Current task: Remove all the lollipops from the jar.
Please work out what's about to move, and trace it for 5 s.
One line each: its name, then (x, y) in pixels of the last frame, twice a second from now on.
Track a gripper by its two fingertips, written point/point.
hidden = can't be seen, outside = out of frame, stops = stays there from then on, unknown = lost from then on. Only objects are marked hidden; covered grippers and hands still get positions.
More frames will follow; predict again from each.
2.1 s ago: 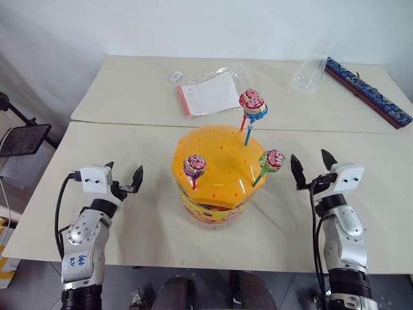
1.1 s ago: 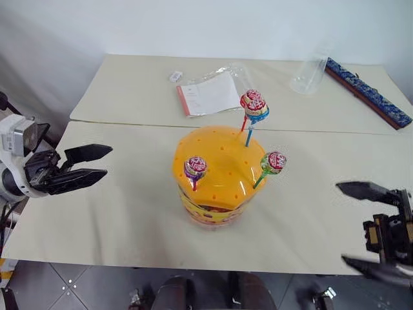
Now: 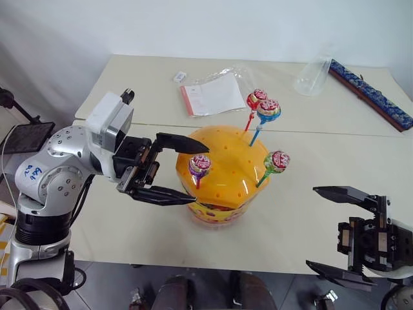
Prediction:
purple lollipop: (196, 169) (162, 111) (119, 80) (85, 189) (104, 198) stops
green lollipop: (270, 165) (270, 165) (270, 165) (270, 165) (270, 165) (270, 165) (270, 165) (269, 169) (268, 175) (266, 178) (265, 174)
blue lollipop: (255, 115) (255, 115) (255, 115) (255, 115) (255, 115) (255, 115) (255, 115) (258, 118) (261, 122) (263, 124) (260, 119)
red lollipop: (248, 105) (248, 105) (248, 105) (248, 105) (248, 105) (248, 105) (248, 105) (252, 107) (256, 109) (260, 110) (260, 110)
left gripper: (209, 150)/(196, 200) (180, 108)/(176, 130) (136, 88)/(138, 91) (85, 191)/(89, 195) (88, 186)/(98, 198) (123, 152)/(121, 176) (134, 150)/(128, 178) (139, 151)/(132, 178) (144, 151)/(136, 179) (148, 150)/(139, 179) (147, 146)/(137, 174)
right gripper: (313, 189)/(306, 261) (306, 180)/(298, 257) (303, 180)/(299, 257) (308, 202)/(316, 266) (304, 185)/(308, 242) (274, 161)/(270, 214) (260, 183)/(259, 196) (258, 184)/(257, 192) (254, 179)/(253, 190) (253, 177)/(252, 191) (255, 185)/(255, 197)

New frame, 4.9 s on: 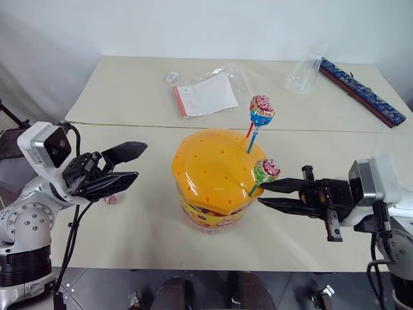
green lollipop: (265, 174) (265, 178) (340, 105) (340, 156) (318, 211) (301, 209) stops
blue lollipop: (260, 119) (260, 119) (260, 119) (260, 119) (260, 119) (260, 119) (293, 130) (335, 144) (351, 181) (348, 197) (348, 197)
red lollipop: (260, 110) (260, 110) (260, 110) (260, 110) (260, 110) (260, 110) (260, 110) (260, 110) (260, 110) (260, 110) (269, 105)
left gripper: (148, 145)/(139, 173) (145, 149)/(132, 178) (143, 152)/(128, 183) (147, 161)/(136, 190) (146, 171)/(139, 199) (148, 154)/(141, 181) (150, 153)/(142, 181) (151, 151)/(143, 181) (150, 143)/(142, 175) (144, 137)/(138, 166) (143, 134)/(139, 161)
right gripper: (257, 185)/(257, 199) (247, 187)/(247, 191) (309, 126)/(308, 131) (337, 150)/(333, 160) (334, 177)/(327, 194) (274, 134)/(270, 160) (293, 146)/(291, 163) (328, 158)/(326, 165) (346, 177)/(341, 186) (312, 147)/(303, 167) (267, 109)/(262, 126)

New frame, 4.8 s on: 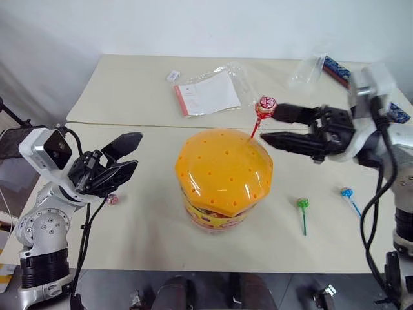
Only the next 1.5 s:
red lollipop: (260, 110) (283, 96) (339, 138) (338, 192)
left gripper: (143, 134)/(138, 161) (144, 133)/(141, 160) (153, 141)/(149, 170) (152, 139)/(155, 165)
right gripper: (267, 112)/(260, 135) (268, 104)/(266, 113) (324, 146)/(323, 149) (351, 175)/(344, 186)

